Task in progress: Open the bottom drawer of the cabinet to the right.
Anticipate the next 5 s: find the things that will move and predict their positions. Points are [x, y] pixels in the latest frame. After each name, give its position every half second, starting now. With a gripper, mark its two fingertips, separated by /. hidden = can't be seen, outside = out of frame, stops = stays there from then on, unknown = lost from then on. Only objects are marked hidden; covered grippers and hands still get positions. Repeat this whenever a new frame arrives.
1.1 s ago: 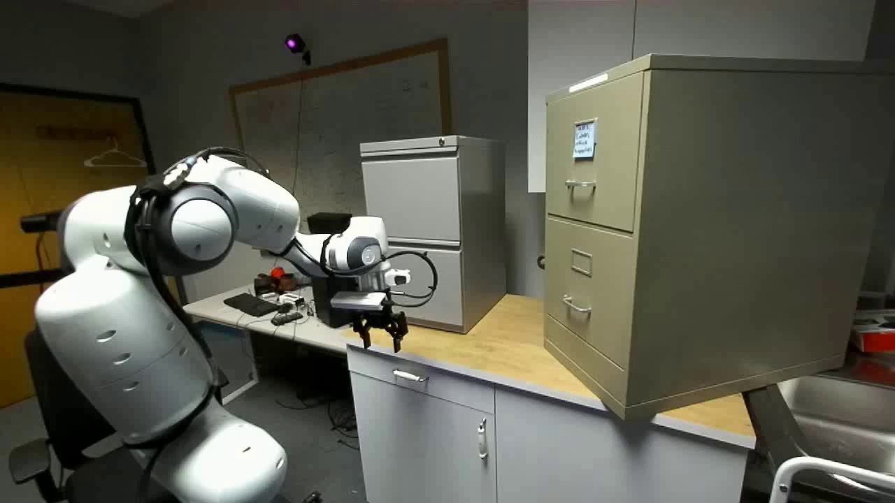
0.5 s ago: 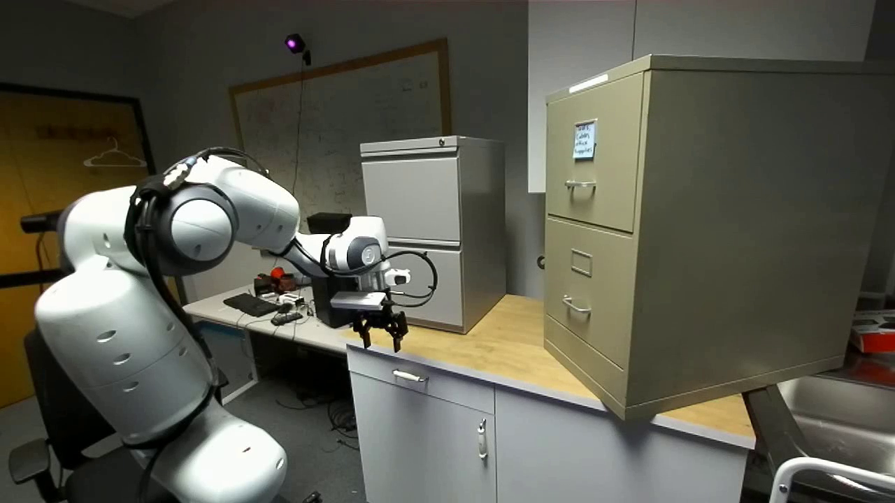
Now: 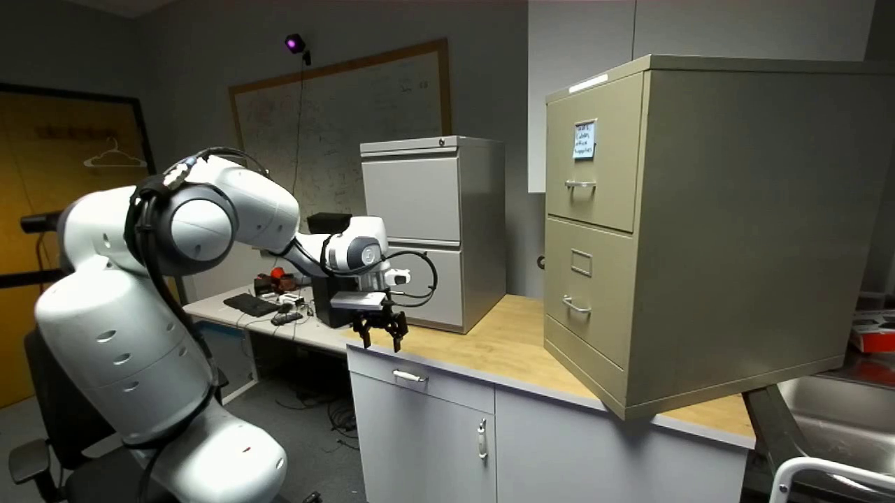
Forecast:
gripper: [398, 350]/[370, 347] [398, 350]/[370, 347] [407, 332]/[380, 329] [421, 299]/[398, 288] [444, 292]/[429, 270] [450, 295]/[438, 270] [454, 288]/[446, 264] [481, 288]/[483, 264] [515, 304]/[525, 279] [539, 305]/[554, 280] [550, 315]/[566, 290]

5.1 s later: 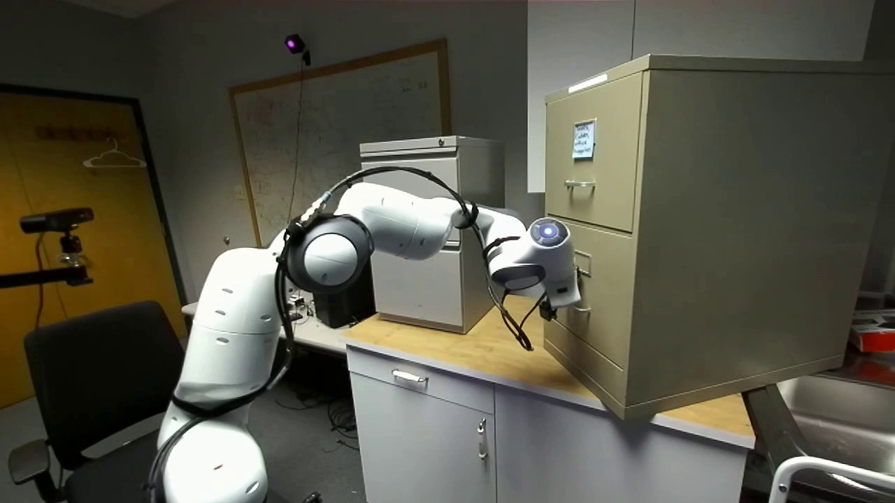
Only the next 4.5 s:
beige metal file drawer: [587, 289] [587, 289] [587, 289] [587, 289] [587, 290] [585, 291] [579, 294] [568, 299] [554, 303] [544, 306]
gripper: [553, 316]/[569, 291] [557, 316]/[572, 293] [559, 325]/[571, 307] [569, 312]/[571, 308] [568, 311]/[570, 307] [566, 311]/[568, 307] [557, 312]/[559, 309] [536, 316]/[537, 312] [513, 320]/[514, 316] [492, 323]/[493, 319]

